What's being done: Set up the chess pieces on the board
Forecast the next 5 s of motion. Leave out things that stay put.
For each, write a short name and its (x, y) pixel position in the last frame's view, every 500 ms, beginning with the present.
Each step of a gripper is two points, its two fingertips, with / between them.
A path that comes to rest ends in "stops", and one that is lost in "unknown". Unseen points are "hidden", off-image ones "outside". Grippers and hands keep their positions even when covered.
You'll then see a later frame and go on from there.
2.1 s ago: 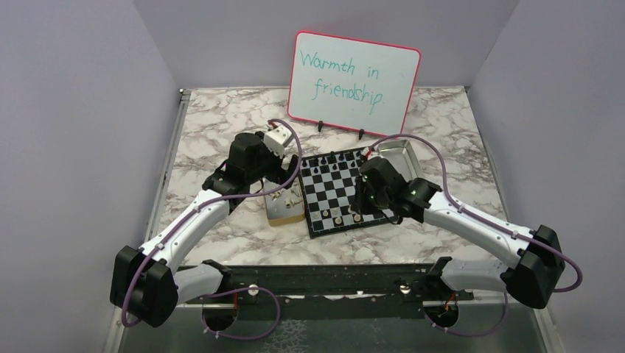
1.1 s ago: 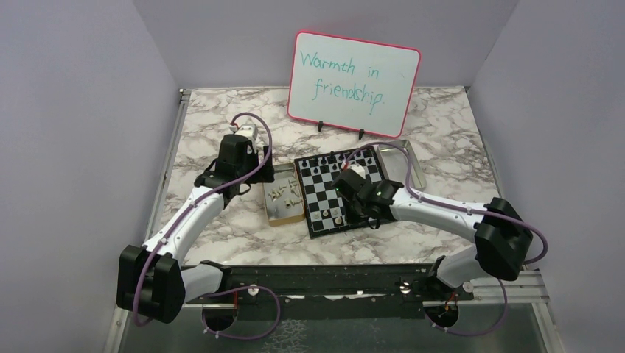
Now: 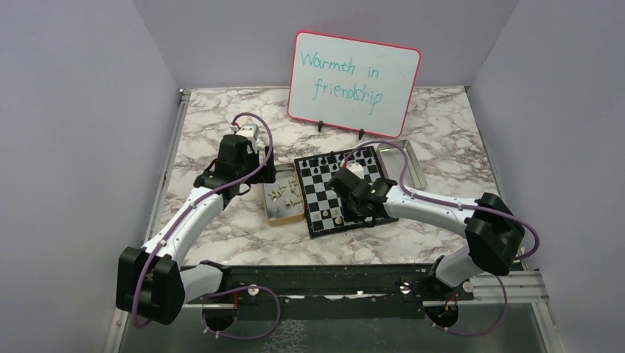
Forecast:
white chess piece: (292, 191) (292, 191) (292, 191) (292, 191) (292, 191) (292, 191) (292, 191) (292, 191) (291, 192) hidden (312, 181)
robot's left gripper: (248, 169)/(275, 170) (248, 169)/(275, 170) (248, 169)/(275, 170) (250, 170)/(276, 172) (269, 174)/(281, 176) (285, 180)/(290, 181) (291, 183)/(296, 185) (292, 186)/(297, 188) (291, 189)/(294, 190) (290, 183)/(294, 184) (306, 177)/(308, 177)
robot's right gripper: (347, 216)/(350, 216) (347, 217)/(351, 217) (344, 213)/(351, 213) (341, 211)/(351, 210) (338, 199)/(351, 197) (350, 199)/(361, 197) (356, 195)/(368, 194) (357, 194)/(368, 193) (357, 195)/(369, 194) (350, 193)/(362, 189) (324, 186)/(333, 174)

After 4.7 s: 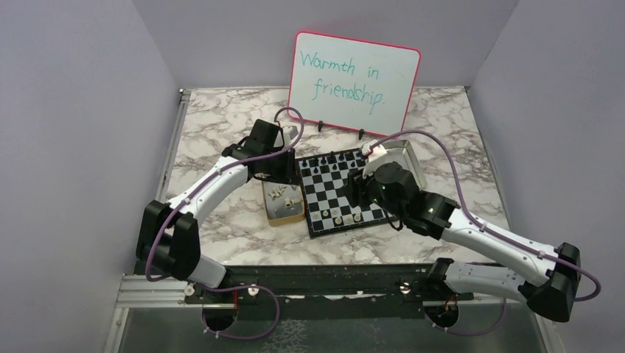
white chess piece: hidden (312, 181) (315, 182) (318, 183) (319, 183) (319, 183) (319, 183) (323, 179) (333, 179) (350, 189) hidden
robot's left gripper: (296, 182)/(299, 182) (310, 176)/(312, 176) (314, 179)/(317, 178) (315, 178)/(317, 177) (315, 179)/(317, 178) (315, 178)/(317, 178) (315, 178)/(317, 178) (316, 179)/(318, 177) (309, 181)/(322, 174) (281, 163)/(306, 166) (260, 176)/(287, 182)
robot's right gripper: (341, 188)/(354, 181) (322, 194)/(327, 180) (313, 183)/(318, 170) (313, 185)/(317, 172) (313, 188)/(317, 172) (315, 190)/(318, 179) (315, 187)/(317, 181) (317, 183)/(318, 182) (332, 176)/(333, 175) (355, 190)/(356, 190) (374, 204)/(375, 203)

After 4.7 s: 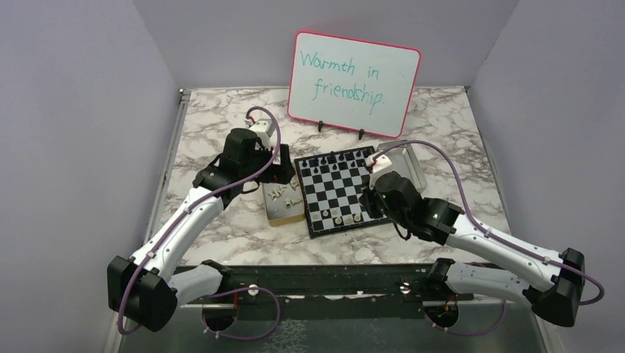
robot's left gripper: (268, 167)/(295, 171) (257, 175)/(284, 182) (255, 175)/(283, 182) (255, 175)/(282, 181) (255, 174)/(282, 181) (255, 174)/(282, 181) (255, 174)/(282, 180) (257, 174)/(283, 180) (278, 184)/(286, 186) (277, 185)/(283, 186) (273, 183)/(279, 184)
robot's right gripper: (362, 197)/(363, 197) (377, 209)/(378, 209) (372, 210)/(373, 210) (368, 211)/(369, 211) (366, 209)/(367, 209) (367, 210)/(368, 210) (365, 211)/(371, 210) (361, 202)/(374, 200) (365, 188)/(381, 186) stops

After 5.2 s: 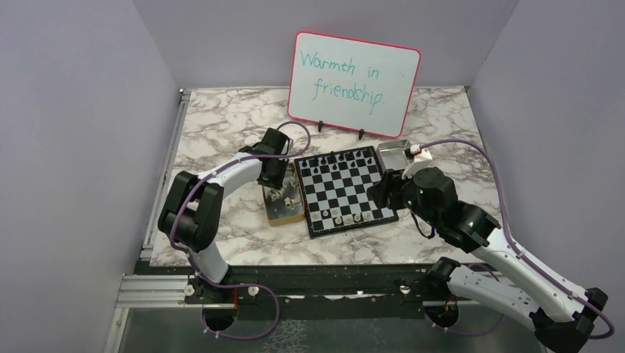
white chess piece: (275, 194) (276, 193) (277, 192) hidden (312, 189) (315, 192) (315, 193) (320, 189) (339, 189) hidden hidden
robot's left gripper: (272, 185)/(278, 187) (277, 189)/(280, 190) (279, 186)/(282, 187) (295, 180)/(297, 180) (312, 184)/(314, 184) (316, 187)/(318, 186) (317, 187)/(318, 186) (316, 186)/(319, 183) (308, 180)/(323, 172) (279, 176)/(303, 178) (268, 179)/(294, 183)
robot's right gripper: (369, 189)/(385, 186) (369, 189)/(385, 186) (367, 189)/(383, 186) (340, 183)/(352, 173) (322, 197)/(327, 181) (314, 198)/(315, 189) (312, 195)/(313, 190) (315, 189)/(315, 189) (335, 182)/(335, 182) (366, 194)/(366, 194) (389, 198)/(390, 198)

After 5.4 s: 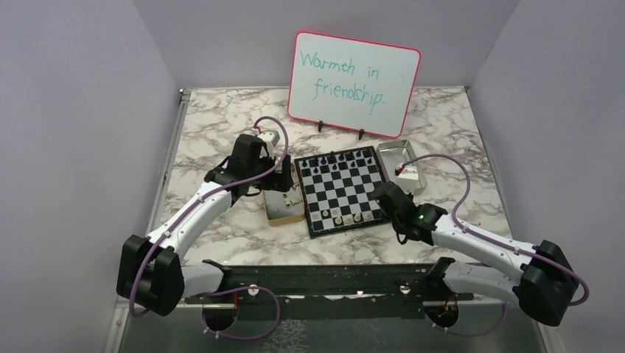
robot's left gripper: (267, 178)/(293, 182) (267, 178)/(292, 183) (267, 179)/(292, 183) (267, 179)/(292, 184) (266, 179)/(292, 184) (266, 179)/(292, 184) (267, 180)/(291, 185) (277, 177)/(284, 178) (276, 179)/(280, 179) (277, 181)/(282, 181) (282, 179)/(282, 179)
robot's right gripper: (390, 203)/(390, 203) (394, 207)/(394, 207) (393, 208)/(393, 208) (392, 206)/(393, 206) (391, 205)/(394, 206) (390, 204)/(395, 206) (387, 199)/(395, 201) (381, 184)/(393, 185) (385, 180)/(398, 179) stops

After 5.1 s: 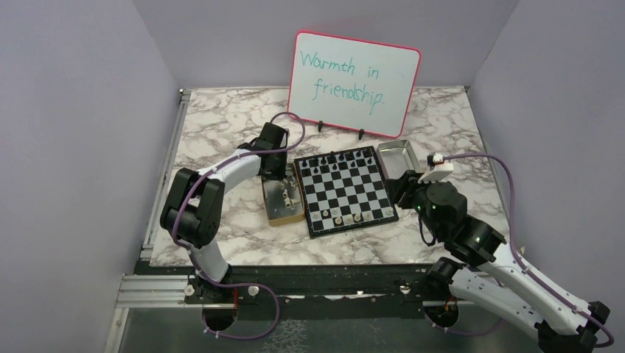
robot's left gripper: (283, 179)/(283, 179) (283, 177)/(284, 177) (277, 180)/(284, 180) (281, 199)/(289, 200) (281, 204)/(287, 204) (281, 204)/(284, 205) (281, 202)/(283, 202) (276, 182)/(284, 184) (270, 178)/(275, 183) (268, 181)/(270, 186) (267, 184)/(270, 189)
robot's right gripper: (387, 180)/(399, 180) (383, 182)/(395, 182) (380, 184)/(392, 184) (379, 185)/(391, 185) (379, 184)/(391, 184) (379, 184)/(391, 184) (375, 186)/(386, 186) (373, 187)/(384, 187) (374, 183)/(386, 183) (382, 180)/(393, 179) (385, 180)/(397, 179)

